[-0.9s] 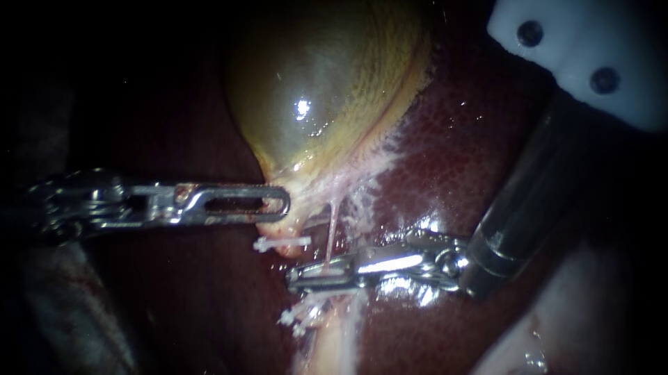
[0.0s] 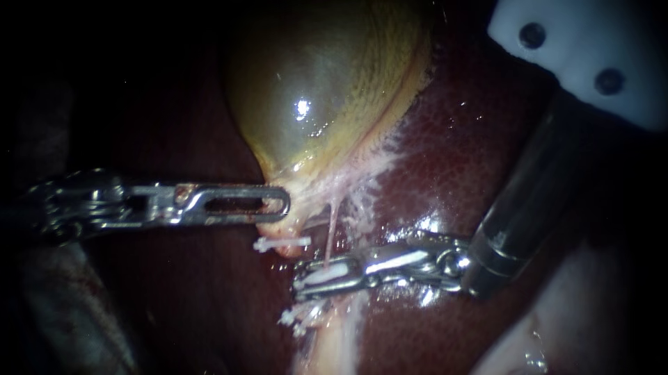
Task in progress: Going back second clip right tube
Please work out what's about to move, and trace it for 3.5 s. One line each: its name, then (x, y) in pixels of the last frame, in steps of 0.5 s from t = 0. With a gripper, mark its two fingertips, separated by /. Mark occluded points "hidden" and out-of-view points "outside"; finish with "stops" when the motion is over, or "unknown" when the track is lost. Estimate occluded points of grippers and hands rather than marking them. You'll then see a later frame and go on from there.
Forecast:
yellow-green gallbladder: (325, 92) (325, 92) (325, 92) (325, 92) (325, 92) (326, 92) (333, 93) (338, 93)
white surgical clip: (323, 275) (329, 268) (330, 268) (329, 268) (328, 268) (329, 268) (337, 268) (344, 267)
white surgical clip: (282, 244) (282, 244) (282, 244) (282, 244) (282, 244) (284, 245) (308, 251) (324, 253)
left gripper: (289, 200)/(287, 207) (289, 200)/(287, 207) (289, 200)/(287, 207) (289, 200)/(287, 207) (289, 200)/(287, 207) (292, 202)/(290, 209) (314, 208)/(312, 215) (330, 210)/(328, 218)
right gripper: (296, 267)/(296, 295) (306, 255)/(308, 298) (315, 251)/(322, 295) (350, 232)/(356, 280) (384, 213)/(390, 265) (396, 208)/(401, 262) stops

